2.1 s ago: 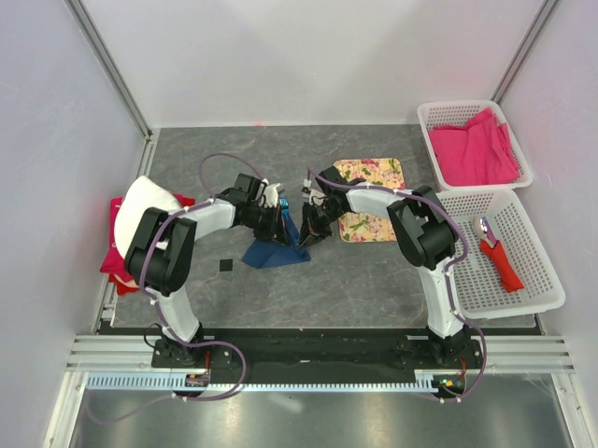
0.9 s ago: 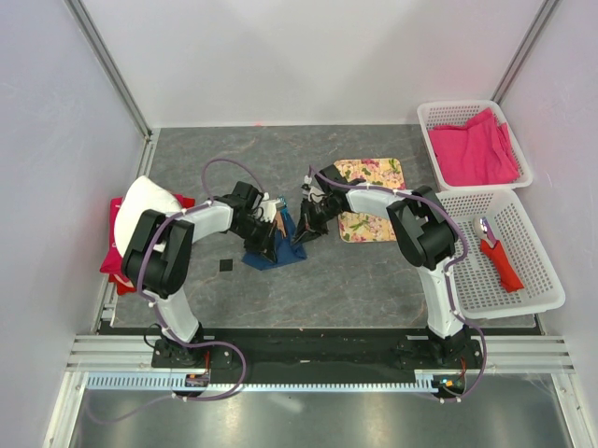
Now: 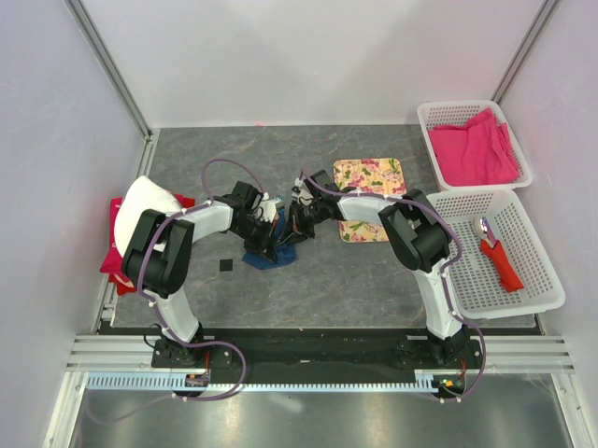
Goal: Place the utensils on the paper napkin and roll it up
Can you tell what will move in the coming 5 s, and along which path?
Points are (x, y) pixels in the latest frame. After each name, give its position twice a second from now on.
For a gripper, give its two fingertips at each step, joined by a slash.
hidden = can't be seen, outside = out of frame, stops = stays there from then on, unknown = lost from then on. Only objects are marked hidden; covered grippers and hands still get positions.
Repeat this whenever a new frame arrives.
robot's left gripper: (276, 261)/(276, 261) (267, 252)/(270, 252) (262, 235)/(270, 236) (263, 252)/(270, 251) (268, 255)/(273, 255) (268, 255)/(268, 255) (268, 255)/(268, 255) (266, 252)/(271, 250) (260, 245)/(277, 242) (266, 250)/(267, 250) (263, 249)/(263, 249)

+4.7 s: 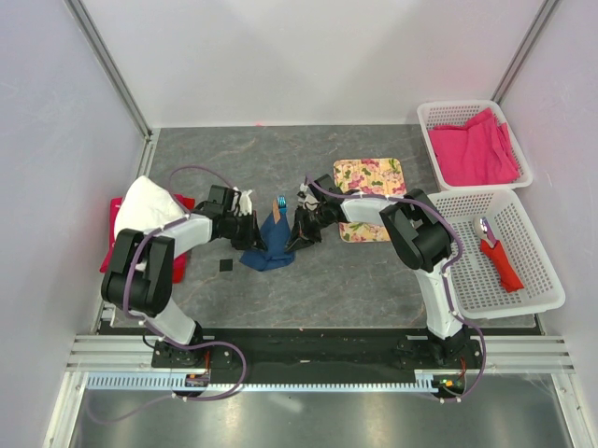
robot's left gripper: (266, 249)/(266, 249) (263, 249)/(263, 249) (262, 251)/(262, 251) (262, 251)/(262, 251) (262, 250)/(262, 250) (262, 250)/(262, 250) (262, 250)/(262, 250) (258, 245)/(262, 245) (276, 248)/(277, 248) (278, 255)/(278, 255) (278, 255)/(278, 255)
robot's right gripper: (286, 251)/(286, 251) (284, 249)/(286, 250) (285, 250)/(286, 250) (288, 259)/(288, 259) (290, 261)/(291, 261) (274, 227)/(275, 227) (276, 238)/(276, 238) stops

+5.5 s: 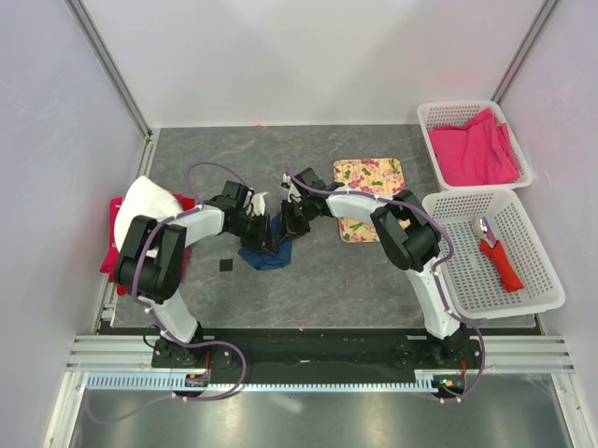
robot's left gripper: (273, 253)/(277, 252) (233, 242)/(254, 235) (247, 247)/(262, 241) (258, 246)/(268, 242) (250, 256)/(263, 248) (252, 252)/(262, 243) (253, 248)/(261, 241) (256, 251)/(265, 240) (259, 242)/(267, 230) (258, 245)/(263, 239) (261, 246)/(264, 243)

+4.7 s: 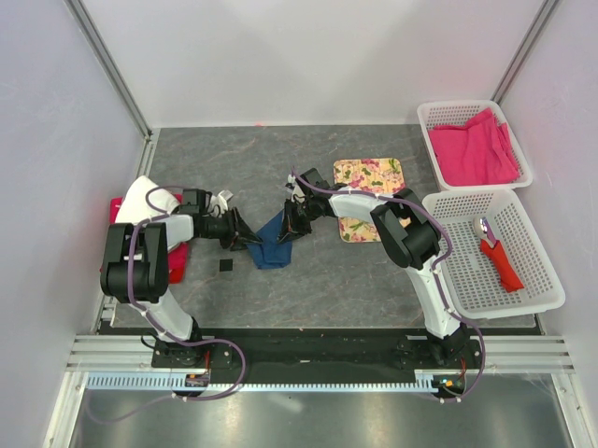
dark blue paper napkin: (273, 245) (276, 243) (278, 243) (280, 244) (281, 243) (282, 242) (283, 241) (285, 240) (289, 240) stops
robot's left gripper: (259, 245)/(262, 241) (267, 244)/(267, 244) (276, 251)/(276, 251) (275, 250)/(275, 250) (275, 250)/(275, 250) (275, 250)/(275, 250) (275, 247)/(275, 247) (285, 246)/(285, 246) (297, 245)/(297, 245) (298, 252)/(298, 252) (298, 252)/(298, 252)
robot's right gripper: (279, 243)/(279, 243) (279, 243)/(279, 243) (279, 243)/(279, 243) (280, 242)/(281, 242) (290, 234)/(291, 234) (292, 230)/(292, 230) (292, 233)/(292, 233) (292, 233)/(292, 233) (292, 233)/(292, 233) (292, 233)/(292, 233) (306, 228)/(310, 229)

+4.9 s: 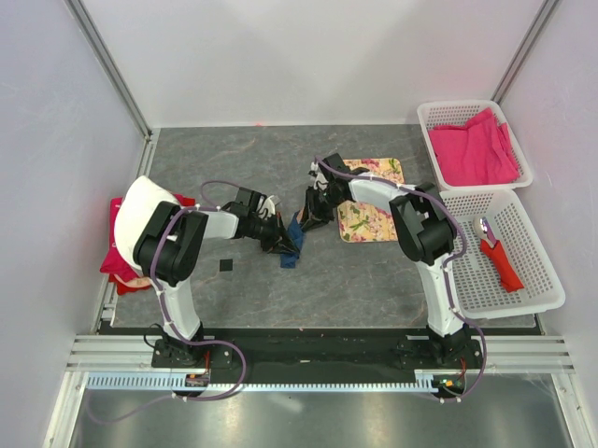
dark blue paper napkin: (292, 241) (292, 241) (292, 241) (293, 242) (296, 245) (297, 248) stops
robot's right gripper: (300, 229)/(303, 230) (299, 226)/(316, 232) (291, 232)/(301, 237) (296, 237)/(297, 238) (292, 235)/(298, 238) (290, 232)/(300, 237) (291, 235)/(301, 238) (295, 240)/(295, 240) (296, 240)/(296, 240) (296, 239)/(296, 239) (295, 228)/(301, 231)

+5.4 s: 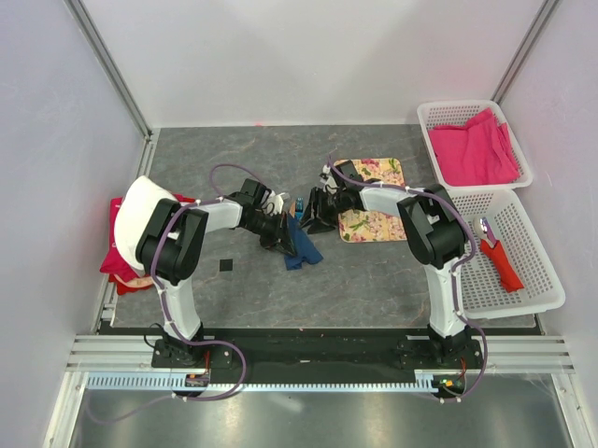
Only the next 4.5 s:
robot's left gripper: (295, 254)/(295, 254) (295, 255)/(296, 255) (296, 253)/(300, 253) (296, 270)/(299, 269) (298, 272)/(300, 271) (298, 272)/(300, 271) (298, 272)/(300, 271) (293, 267)/(298, 264) (264, 237)/(275, 233) (266, 233)/(275, 230)
robot's right gripper: (299, 229)/(309, 233) (303, 237)/(303, 237) (303, 237)/(303, 237) (303, 237)/(303, 237) (295, 232)/(304, 236) (294, 231)/(303, 234) (292, 230)/(298, 232) (295, 231)/(295, 231) stops

